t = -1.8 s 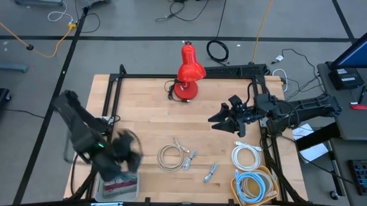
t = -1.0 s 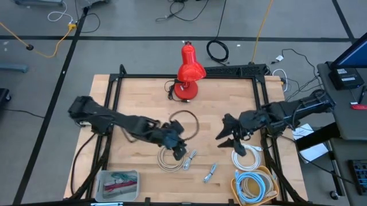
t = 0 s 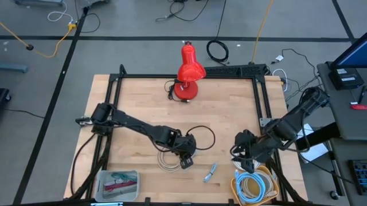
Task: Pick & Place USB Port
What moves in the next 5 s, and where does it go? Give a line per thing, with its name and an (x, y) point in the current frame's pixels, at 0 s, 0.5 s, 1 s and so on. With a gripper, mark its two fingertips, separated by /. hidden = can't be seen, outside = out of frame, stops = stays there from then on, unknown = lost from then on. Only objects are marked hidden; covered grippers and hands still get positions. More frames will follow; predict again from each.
white coiled cable: (246, 156) (246, 156) (246, 156) (240, 146) (242, 160) (249, 183) (251, 189) (251, 188) (250, 187) (251, 188) (253, 188)
robot's left gripper: (188, 152)/(190, 157) (189, 157)/(191, 162) (187, 161)/(189, 166) (188, 160)/(190, 165) (186, 161)/(189, 166) (182, 163)/(184, 168) stops
robot's right gripper: (232, 159)/(233, 153) (248, 150)/(250, 144) (251, 146)/(253, 143) (247, 137)/(247, 136) (244, 148)/(245, 147) (253, 185)/(254, 184) (263, 179)/(264, 179) (257, 179)/(261, 176) (252, 176)/(253, 174) (256, 191)/(256, 191) (264, 188)/(264, 188)

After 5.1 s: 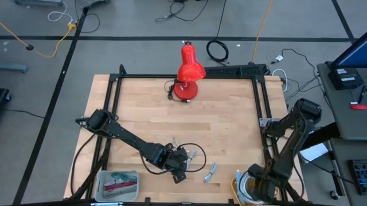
beige coiled cable: (171, 156) (171, 156) (171, 156) (171, 156) (171, 156) (171, 156) (171, 156) (169, 157) (187, 153) (214, 158) (219, 157)
robot's left gripper: (181, 162)/(183, 167) (180, 162)/(182, 167) (178, 160)/(180, 166) (181, 155)/(184, 161) (163, 153)/(163, 159) (164, 160)/(162, 171) (168, 163)/(166, 174) (165, 170)/(165, 172) (184, 167)/(184, 168) (216, 174)/(216, 175) (216, 155)/(216, 156)
robot's right gripper: (265, 192)/(265, 192) (261, 188)/(261, 188) (260, 187)/(260, 187) (237, 186)/(237, 186) (210, 168)/(210, 164) (212, 163)/(212, 154) (212, 163)/(212, 154) (212, 162)/(212, 154) (219, 167)/(218, 160) (247, 174)/(238, 165) (244, 160)/(242, 153)

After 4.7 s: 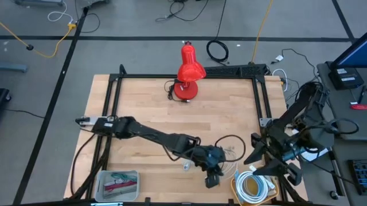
beige coiled cable: (225, 162) (215, 153) (204, 144) (196, 137) (197, 137) (197, 138) (198, 138) (201, 139) (214, 162) (249, 189) (251, 190)
robot's left gripper: (223, 174)/(223, 174) (210, 149)/(210, 150) (195, 150)/(195, 151) (192, 152)/(192, 152) (194, 150)/(194, 150) (191, 150)/(191, 150) (194, 152)/(194, 153) (192, 156)/(192, 159) (167, 137)/(170, 141) (167, 142)/(167, 144) (167, 142)/(168, 143)
robot's right gripper: (253, 174)/(244, 165) (236, 155)/(236, 149) (216, 137)/(214, 137) (208, 137)/(207, 136) (202, 138)/(201, 138) (202, 137)/(200, 137) (199, 136)/(198, 136) (200, 135)/(200, 135) (221, 158)/(221, 158) (249, 190)/(248, 190) (250, 194)/(250, 193)

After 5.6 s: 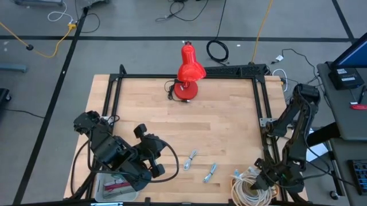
beige coiled cable: (252, 188) (253, 184) (254, 184) (256, 183) (255, 183) (254, 185) (256, 183) stops
robot's left gripper: (168, 144)/(168, 144) (167, 144)/(168, 144) (167, 144)/(168, 144) (167, 144)/(167, 145) (168, 143)/(168, 144) (181, 146)/(182, 147) (196, 154)/(196, 155) stops
robot's right gripper: (251, 188)/(251, 188) (255, 182)/(255, 181) (255, 183)/(257, 182) (259, 179)/(262, 177) (259, 180)/(261, 178) (261, 188)/(262, 185) (264, 181)/(265, 177) (266, 179)/(269, 174) (266, 180)/(269, 175) (271, 183)/(273, 177) (267, 169)/(269, 164)

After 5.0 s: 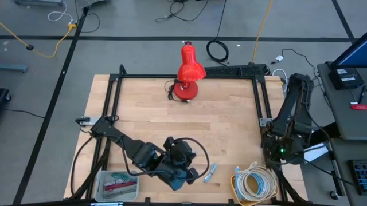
small grey-white USB cable: hidden hidden (189, 160) (189, 160) (185, 161) (166, 162) hidden hidden hidden (117, 187) (117, 187)
robot's left gripper: (196, 154)/(197, 154) (193, 141)/(194, 142) (190, 142)/(191, 142) (187, 152)/(192, 159) (185, 154)/(190, 159) (168, 159)/(169, 161) (124, 183)/(125, 185) (114, 185)/(115, 187) (117, 176)/(120, 182) (127, 165)/(131, 170) (138, 161)/(142, 166)
robot's right gripper: (267, 169)/(269, 164) (255, 149)/(257, 145) (252, 146)/(247, 140) (244, 156)/(241, 149) (242, 159)/(239, 152) (240, 166)/(237, 158) (225, 159)/(225, 152) (213, 166)/(214, 160) (212, 172)/(210, 165) (213, 171)/(211, 164) (213, 170)/(213, 167)

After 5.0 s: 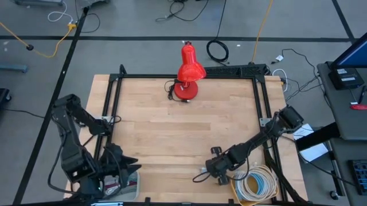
small light blue USB cable: (208, 170) (189, 146) (187, 133) (189, 132) (190, 132) hidden hidden hidden hidden hidden hidden
robot's left gripper: (138, 161)/(142, 166) (143, 146)/(146, 151) (153, 128)/(158, 132) (188, 129)/(191, 136) (198, 136)/(199, 138) (163, 140)/(163, 141) (122, 177)/(122, 179) (116, 191)/(115, 193) (115, 191)/(116, 196) (123, 168)/(126, 173) (134, 130)/(134, 132)
robot's right gripper: (213, 170)/(213, 167) (192, 152)/(192, 151) (188, 137)/(188, 137) (189, 139)/(189, 138) (190, 139)/(190, 138) (198, 155)/(194, 148) (206, 153)/(202, 144) (205, 150)/(201, 141) (205, 150)/(201, 141) (204, 148)/(200, 140) (207, 140)/(205, 135)

